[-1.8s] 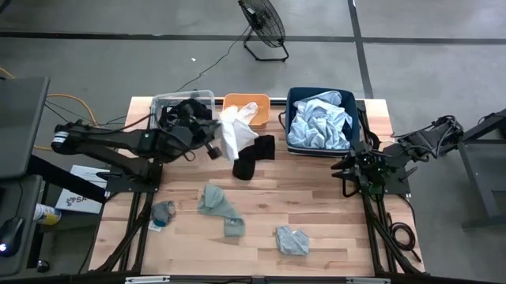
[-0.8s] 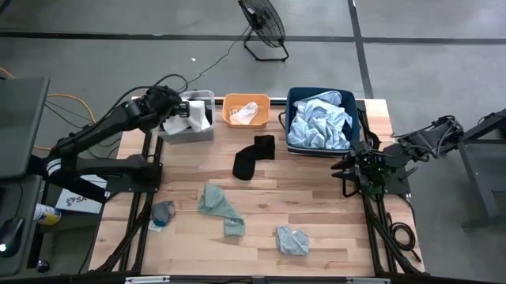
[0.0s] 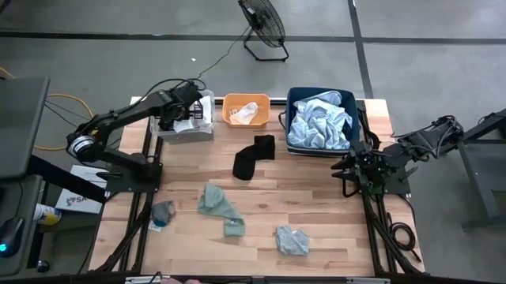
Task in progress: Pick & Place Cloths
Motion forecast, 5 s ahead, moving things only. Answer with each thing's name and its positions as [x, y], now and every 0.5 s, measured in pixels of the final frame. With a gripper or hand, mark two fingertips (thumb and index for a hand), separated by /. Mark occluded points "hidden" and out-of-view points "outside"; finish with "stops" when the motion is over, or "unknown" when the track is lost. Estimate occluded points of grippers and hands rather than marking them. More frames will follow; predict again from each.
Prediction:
hand on the right: outside [176, 282]/[167, 275] [178, 282]/[168, 271] [165, 282]/[155, 278] outside outside outside outside outside outside outside
robot's left gripper: [181, 112]/[182, 112] [181, 117]/[182, 117] [181, 119]/[181, 119] [176, 112]/[184, 114] [176, 103]/[189, 108] [198, 108]/[210, 116] [212, 121]/[222, 130] [193, 126]/[196, 128] [181, 127]/[181, 127] [180, 125]/[180, 125] [181, 119]/[181, 119]

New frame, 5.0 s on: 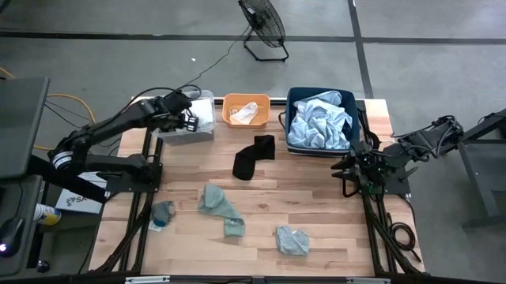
robot's left gripper: [181, 119]/[181, 119] [159, 111]/[159, 111] [162, 117]/[162, 117] [166, 110]/[166, 110] [204, 117]/[204, 117] [232, 145]/[233, 145] [243, 159]/[242, 169] [250, 153]/[249, 166] [253, 149]/[254, 163] [248, 159]/[248, 164] [246, 159]/[246, 159]

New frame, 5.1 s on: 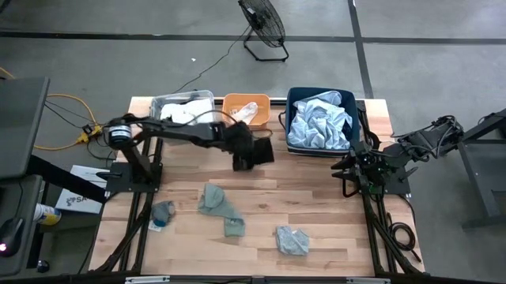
black sock: [256, 152] [258, 133] [261, 115] [250, 101] [247, 98] [248, 105] [248, 122] [248, 117] [248, 111] [248, 107] [246, 107]
hand on the right: outside outside outside outside outside [244, 282]/[236, 278] [240, 282]/[232, 281] [241, 282]/[232, 274] [243, 282]/[232, 268] stops
robot's left gripper: [249, 152]/[249, 152] [252, 123]/[252, 123] [252, 105]/[252, 105] [235, 84]/[235, 84] [237, 87]/[237, 87] [247, 104]/[247, 104] [246, 128]/[246, 128] [244, 125]/[244, 125] [243, 100]/[243, 100] [240, 105]/[240, 105] [239, 101]/[242, 107]

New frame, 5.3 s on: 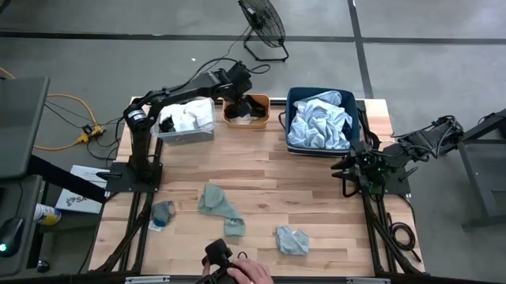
grey sock with tag: [162, 215] [162, 215] [162, 215] [162, 215] [162, 215] [162, 215] [162, 215] [164, 215] [172, 212] [197, 187] [221, 163]
robot's left gripper: [239, 93]/[245, 103] [245, 101]/[246, 103] [239, 107]/[240, 107] [224, 130]/[224, 130] [196, 174]/[196, 175] [169, 192]/[174, 201] [160, 199]/[167, 210] [166, 204]/[171, 211] [179, 206]/[179, 206] [207, 189]/[207, 189] [234, 163]/[234, 163]

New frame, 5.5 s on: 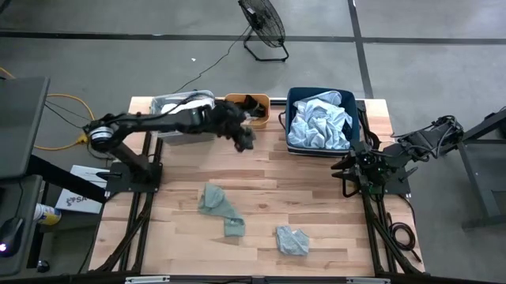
grey sock with tag: [246, 138] [250, 114] [244, 106] [244, 111] [243, 111] [243, 110] hidden hidden hidden [243, 109] [243, 109]
hand on the right: outside [238, 282]/[232, 278] [236, 279]/[233, 258] [242, 269]/[240, 248] [241, 276]/[239, 256] [240, 281]/[238, 260] outside outside outside outside outside
hand on the left: outside outside outside [194, 282]/[199, 271] [200, 281]/[211, 262] [203, 280]/[217, 256] outside outside outside outside outside
robot's left gripper: [248, 134]/[248, 134] [251, 109]/[251, 109] [245, 100]/[245, 100] [243, 110]/[243, 110] [243, 108]/[244, 111] [245, 99]/[248, 111] [233, 126]/[234, 139] [223, 159]/[223, 172] [213, 180]/[219, 193] [218, 192]/[225, 204] [216, 196]/[224, 207]

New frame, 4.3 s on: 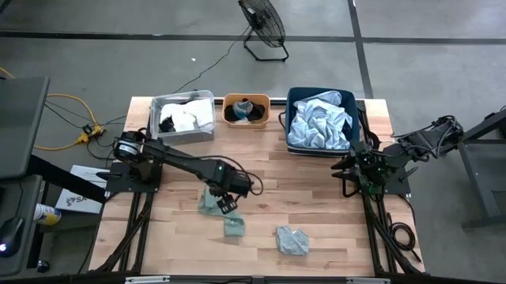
green sock: [221, 210] [221, 210] [220, 210] [220, 210] [231, 201] [249, 161] [250, 124] [250, 118] [249, 112] [248, 110] [245, 111]
hand on the right: outside outside outside outside outside outside outside outside outside [240, 279]/[236, 259] [235, 270]/[236, 251]
robot's left gripper: [217, 187]/[223, 199] [217, 195]/[224, 206] [215, 197]/[222, 206] [215, 199]/[215, 200] [231, 191]/[231, 191] [245, 160]/[245, 160] [242, 118]/[242, 118] [241, 100]/[241, 100] [246, 99]/[246, 99] [245, 108]/[245, 108] [240, 111]/[240, 111]

